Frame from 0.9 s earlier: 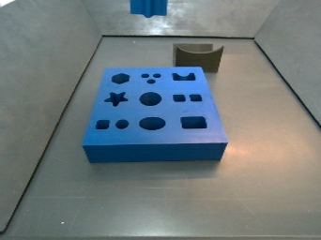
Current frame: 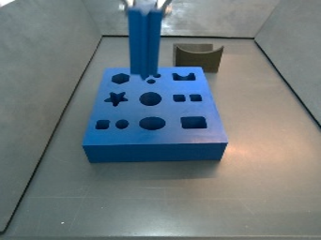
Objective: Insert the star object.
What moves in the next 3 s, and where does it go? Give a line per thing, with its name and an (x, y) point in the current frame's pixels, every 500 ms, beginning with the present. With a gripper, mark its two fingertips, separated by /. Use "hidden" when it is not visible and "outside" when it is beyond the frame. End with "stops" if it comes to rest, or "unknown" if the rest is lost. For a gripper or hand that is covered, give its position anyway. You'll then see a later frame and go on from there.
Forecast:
blue star peg: (144, 42) (132, 60) (120, 78) (118, 79) (116, 80) (113, 84) (111, 87)
robot gripper: (132, 13)/(159, 14) (120, 34)/(145, 35) (108, 55)/(131, 56) (106, 57)/(129, 58) (104, 59)/(126, 60) (102, 64)/(123, 66) (101, 70)/(121, 72)

